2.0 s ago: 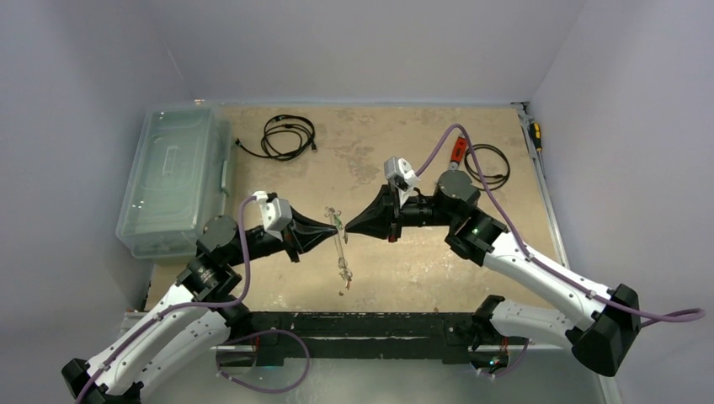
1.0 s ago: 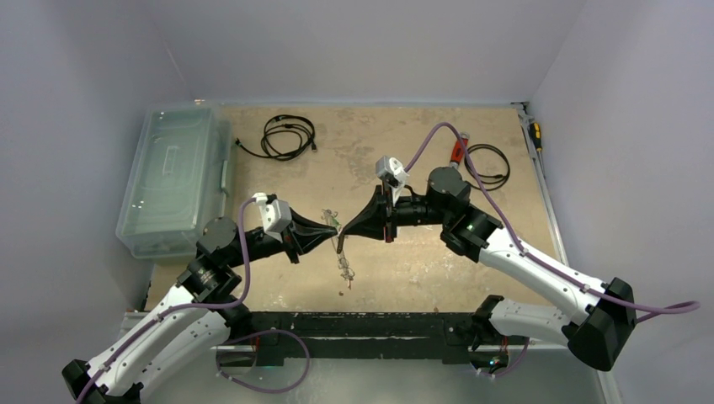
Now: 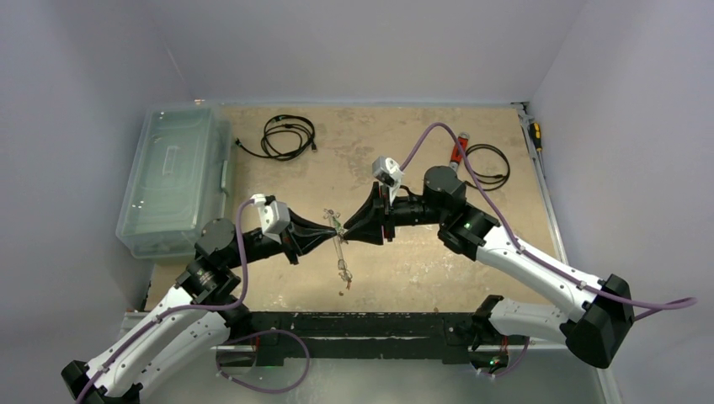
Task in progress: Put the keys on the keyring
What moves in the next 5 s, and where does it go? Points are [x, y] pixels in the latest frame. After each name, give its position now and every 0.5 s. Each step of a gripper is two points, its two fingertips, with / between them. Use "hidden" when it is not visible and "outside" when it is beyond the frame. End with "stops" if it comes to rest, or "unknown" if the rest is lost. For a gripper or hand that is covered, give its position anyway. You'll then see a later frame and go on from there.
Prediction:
large metal keyring with keys: [339, 247] [339, 248] [337, 253] [334, 256] [336, 258] [339, 259] [338, 259] [336, 261] stops
robot's left gripper: [336, 230]/[336, 231] [335, 231]/[336, 233] [333, 235]/[333, 237] [331, 236]/[331, 237] [332, 242]/[332, 244] stops
robot's right gripper: [344, 234]/[344, 225] [350, 233]/[351, 216] [348, 238]/[346, 221] [356, 240]/[355, 217] [357, 247]/[355, 229] [353, 249]/[348, 234] [347, 255]/[343, 242] [344, 252]/[340, 238] [339, 257]/[336, 247] [338, 257]/[334, 246] [334, 250]/[333, 248]

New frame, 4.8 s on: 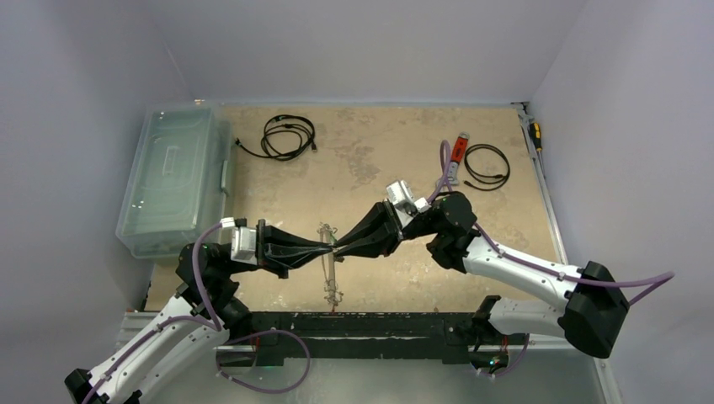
large metal keyring with keys: [330, 264] [335, 261] [337, 260] [346, 260] [346, 260] [346, 264] [343, 268] [332, 266] stops
robot's right gripper: [335, 252]/[333, 246] [333, 245]/[333, 245] [338, 240]/[338, 240] [345, 244]/[345, 244] [346, 249]/[346, 249] [346, 250]/[346, 250] [345, 251]/[345, 251] [341, 251]/[340, 232] [336, 254]/[333, 236] [328, 253]/[326, 245] [325, 247]/[325, 247]

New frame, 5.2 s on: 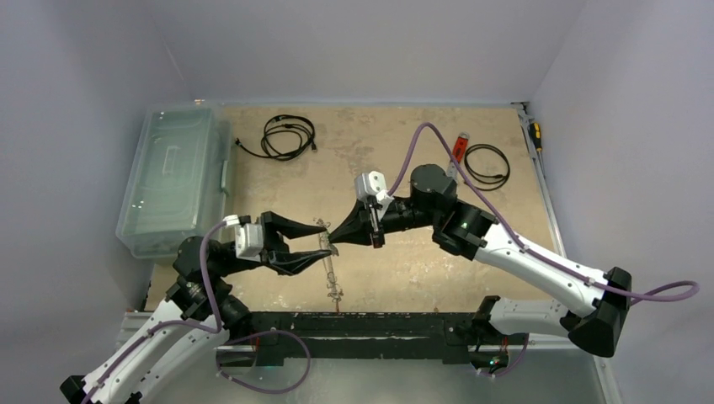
large metal keyring with keys: [329, 260] [336, 260] [343, 260] [344, 260] [341, 258] [334, 256] [328, 253] stops
robot's left gripper: [327, 230]/[330, 249] [337, 238]/[338, 248] [341, 237]/[342, 245] [342, 239]/[342, 243] [342, 240]/[342, 242] [336, 236]/[336, 238] [324, 231]/[324, 233] [320, 232]/[320, 234] [320, 231]/[320, 233] [318, 229]/[319, 231] [318, 220]/[321, 230]
robot's right gripper: [328, 238]/[328, 238] [347, 238]/[347, 238] [344, 242]/[344, 242] [344, 242]/[344, 242] [344, 241]/[344, 241] [344, 244]/[344, 221] [338, 244]/[338, 226] [329, 246]/[328, 233] [326, 245]/[325, 231] [322, 240]/[321, 235] [321, 236]/[321, 236]

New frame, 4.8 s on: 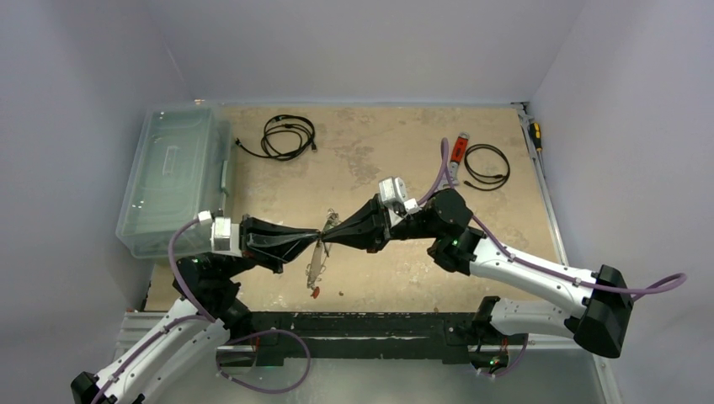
large metal keyring with keys: [320, 254] [338, 255] [346, 255] [342, 257] [343, 261] [344, 263] [343, 264] [340, 263] stops
robot's left gripper: [319, 229]/[319, 231] [317, 220]/[323, 241] [333, 236]/[334, 247] [345, 242]/[346, 252] [336, 235]/[339, 252] [343, 239]/[345, 248] [345, 246]/[345, 248] [342, 247]/[343, 249] [337, 245]/[337, 246] stops
robot's right gripper: [321, 237]/[321, 237] [332, 232]/[332, 232] [346, 238]/[346, 238] [348, 241]/[348, 241] [347, 243]/[347, 243] [346, 248]/[346, 248] [346, 248]/[346, 248] [344, 249]/[343, 243] [345, 254]/[343, 234] [343, 256]/[342, 239] [335, 254]/[334, 240]

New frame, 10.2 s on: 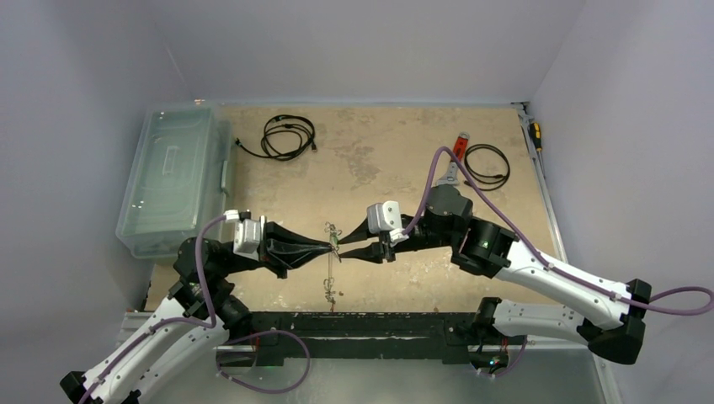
large metal keyring with keys: [331, 263] [330, 262] [327, 262] [326, 262] [326, 262] [325, 262] [323, 261] [324, 260] [337, 255] [344, 260] [346, 259]
robot's right gripper: [339, 253]/[338, 242] [335, 248]/[335, 247] [332, 248]/[332, 248] [332, 256]/[330, 240] [329, 252]/[328, 238] [324, 248]/[323, 239] [321, 247]/[321, 241] [322, 246]/[322, 246] [338, 241]/[338, 241] [346, 243]/[346, 243] [347, 247]/[347, 247]

